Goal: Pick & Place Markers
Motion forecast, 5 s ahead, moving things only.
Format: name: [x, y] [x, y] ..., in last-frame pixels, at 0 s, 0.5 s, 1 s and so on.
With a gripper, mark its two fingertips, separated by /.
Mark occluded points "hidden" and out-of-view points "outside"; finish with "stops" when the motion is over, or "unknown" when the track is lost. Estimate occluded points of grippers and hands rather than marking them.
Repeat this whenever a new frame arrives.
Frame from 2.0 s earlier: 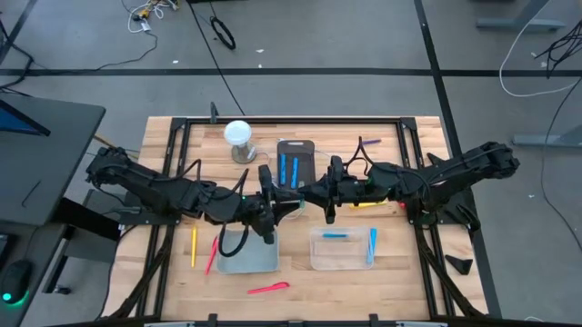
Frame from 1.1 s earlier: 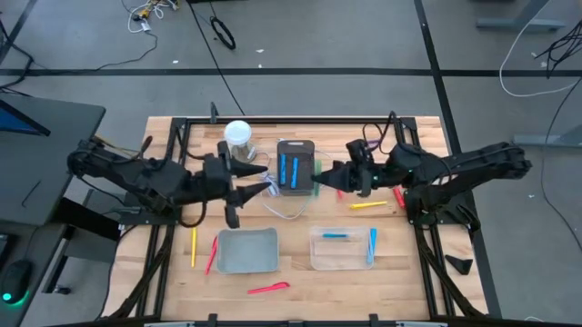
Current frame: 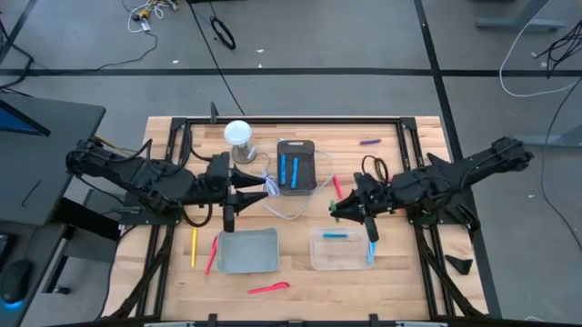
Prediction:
green marker: [334, 211] [345, 214] hidden hidden hidden hidden hidden hidden [333, 254] stops
robot's right gripper: [331, 213]/[330, 211] [344, 220]/[344, 218] [345, 233]/[345, 231] [337, 236]/[337, 234] [336, 240]/[337, 238] [334, 242]/[335, 239] [335, 246]/[336, 238] [335, 249]/[336, 237] [345, 247]/[347, 237] [355, 242]/[356, 233] [368, 236]/[369, 225]

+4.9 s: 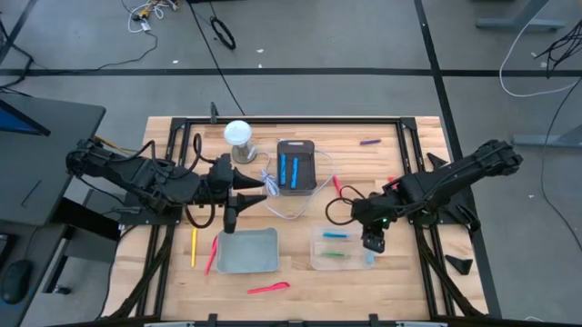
yellow plastic knife: hidden [368, 204] [368, 204] [368, 204] [368, 204] [368, 204] hidden hidden hidden hidden [324, 193]
robot's right gripper: [363, 239]/[365, 229] [382, 216]/[380, 206] [379, 195]/[377, 185] [379, 191]/[377, 181] [382, 198]/[380, 188] [381, 202]/[379, 193] [376, 206]/[373, 197] [376, 206]/[373, 199] [375, 203]/[375, 202] [363, 197]/[363, 197] [342, 186]/[342, 186]

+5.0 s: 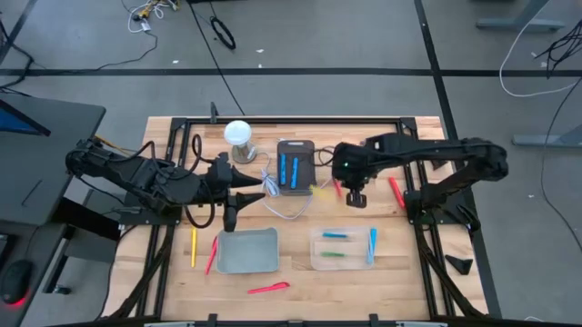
yellow plastic knife: [324, 193] [308, 220] stops
robot's right gripper: [342, 186]/[342, 186] [333, 183]/[333, 183] [332, 188]/[331, 183] [333, 198]/[328, 184] [336, 198]/[326, 188] [321, 194]/[311, 185] [318, 205]/[308, 196] [316, 212]/[306, 204] [314, 215]/[304, 208] [319, 216]/[309, 210] [315, 215]/[311, 212]

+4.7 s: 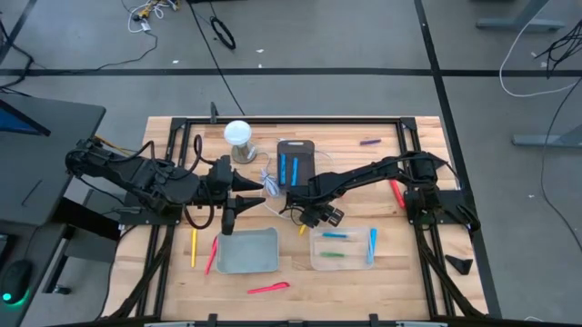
green marker: [333, 254] [333, 254] [333, 254] [333, 254] [333, 254] [333, 254] [333, 254] [333, 254] [333, 257] [333, 266] [333, 267]
yellow plastic knife: [307, 219] [308, 218] [308, 217] [315, 219] [327, 224] stops
clear plastic container: [342, 248] [342, 248] [342, 248] [342, 248] [342, 248] [342, 248] [342, 248] [342, 248] [342, 250] [342, 260] [342, 261]
robot's right gripper: [318, 216]/[309, 210] [313, 213]/[312, 213] [313, 209]/[313, 209] [323, 203]/[323, 202] [330, 195]/[330, 195] [331, 196]/[330, 194] [332, 206]/[329, 198] [337, 216]/[333, 207] [337, 226]/[334, 217] [339, 236]/[335, 227] [337, 228]/[334, 219]

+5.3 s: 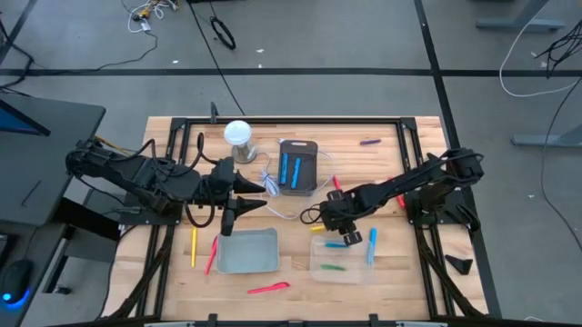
yellow plastic knife: [329, 226] [328, 226] [328, 226] [319, 215] [310, 203] [299, 186] [289, 172] [281, 170] [278, 170] [276, 167] [259, 173]
robot's left gripper: [266, 190]/[267, 203] [266, 192]/[267, 204] [266, 193]/[267, 206] [266, 193]/[267, 206] [266, 193]/[267, 205] [267, 189]/[268, 202] [274, 169]/[275, 183] [287, 170]/[287, 185] [290, 172]/[290, 181] [289, 174]/[289, 176] [267, 183]/[267, 185]
robot's right gripper: [337, 228]/[334, 219] [337, 227]/[335, 219] [335, 225]/[335, 224] [337, 218]/[337, 217] [327, 208]/[327, 207] [313, 191]/[313, 190] [295, 179]/[295, 178] [290, 181]/[290, 180] [289, 181]/[289, 180] [291, 182]/[290, 175] [317, 179]/[316, 158]

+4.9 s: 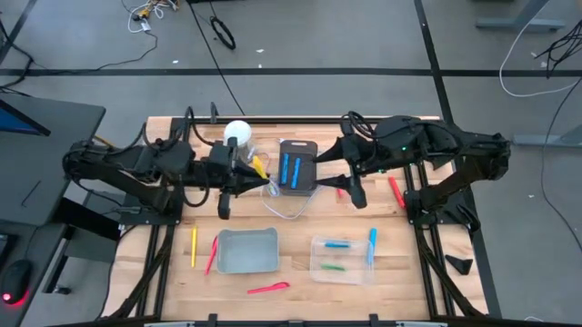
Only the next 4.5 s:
yellow plastic knife: [261, 170] [252, 187] [239, 202] [246, 221] [245, 243] [248, 256] [250, 262] stops
robot's left gripper: [270, 178]/[270, 181] [253, 193]/[253, 195] [234, 207]/[234, 209] [237, 226]/[238, 228] [243, 238]/[243, 240] [248, 254]/[248, 256] [247, 247]/[248, 259] [255, 233]/[255, 247] [257, 189]/[261, 205] [248, 171]/[251, 188]
robot's right gripper: [316, 182]/[314, 161] [317, 173]/[317, 153] [315, 160]/[317, 141] [315, 153]/[317, 134] [316, 151]/[318, 132] [317, 152]/[319, 133] [318, 153]/[320, 134] [320, 155]/[322, 136] [318, 158]/[319, 139] [289, 177]/[290, 159]

